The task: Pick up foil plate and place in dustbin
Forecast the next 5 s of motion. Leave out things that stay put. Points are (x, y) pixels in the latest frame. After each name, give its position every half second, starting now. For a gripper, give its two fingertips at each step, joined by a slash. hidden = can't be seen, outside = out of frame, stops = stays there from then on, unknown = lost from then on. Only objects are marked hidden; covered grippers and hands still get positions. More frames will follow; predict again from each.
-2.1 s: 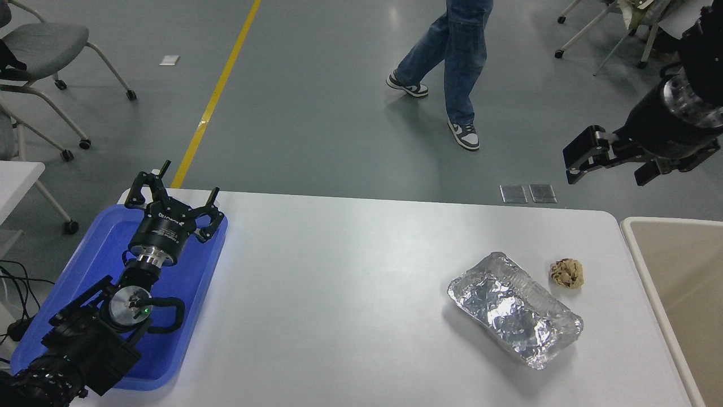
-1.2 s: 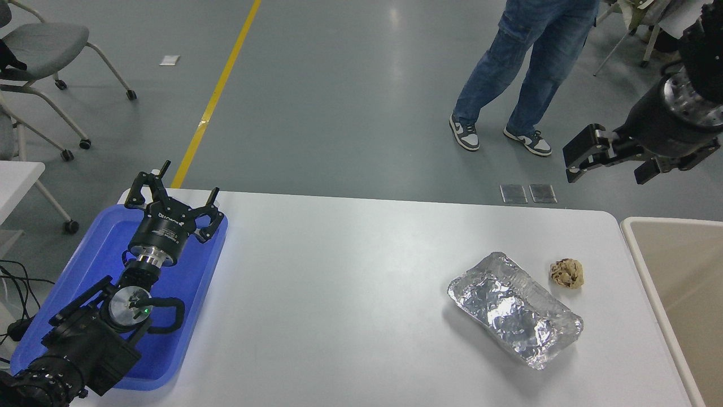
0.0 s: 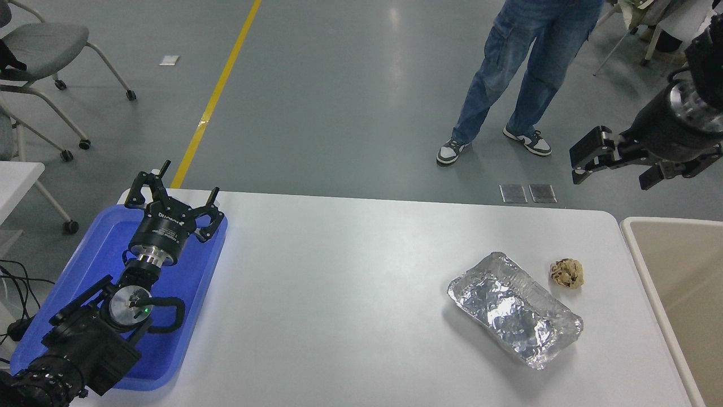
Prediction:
aluminium foil tray: (515, 309) (515, 309) (515, 309) (515, 309) (515, 309) (515, 309) (515, 309) (515, 310) (516, 316) (512, 308) (528, 267)
robot's right gripper: (581, 177)/(644, 183) (588, 197)/(650, 206) (605, 258)/(667, 274) (592, 311)/(648, 338) (583, 316)/(629, 350) (570, 322)/(612, 357) (554, 329)/(590, 359) (562, 345)/(572, 355) (564, 352)/(564, 353) (562, 343)/(562, 343) (583, 298)/(583, 298)

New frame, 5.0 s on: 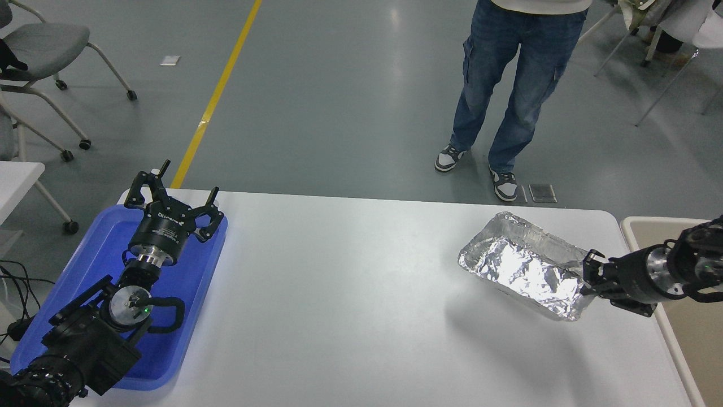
aluminium foil tray: (529, 266) (551, 215) (573, 158) (615, 151) (673, 169) (722, 203) (722, 248) (719, 276) (714, 285) hidden hidden
robot's right gripper: (584, 297)/(584, 297) (612, 235)/(612, 235) (638, 184)/(638, 184) (680, 173)/(680, 173) outside outside outside outside outside outside outside

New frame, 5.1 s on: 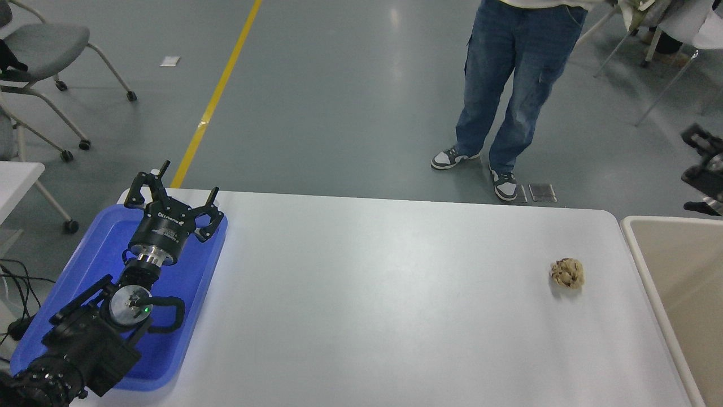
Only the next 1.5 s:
robot's right gripper: (700, 130)/outside (581, 101)/(627, 124) (539, 155)/(594, 164) (556, 215)/(619, 215)

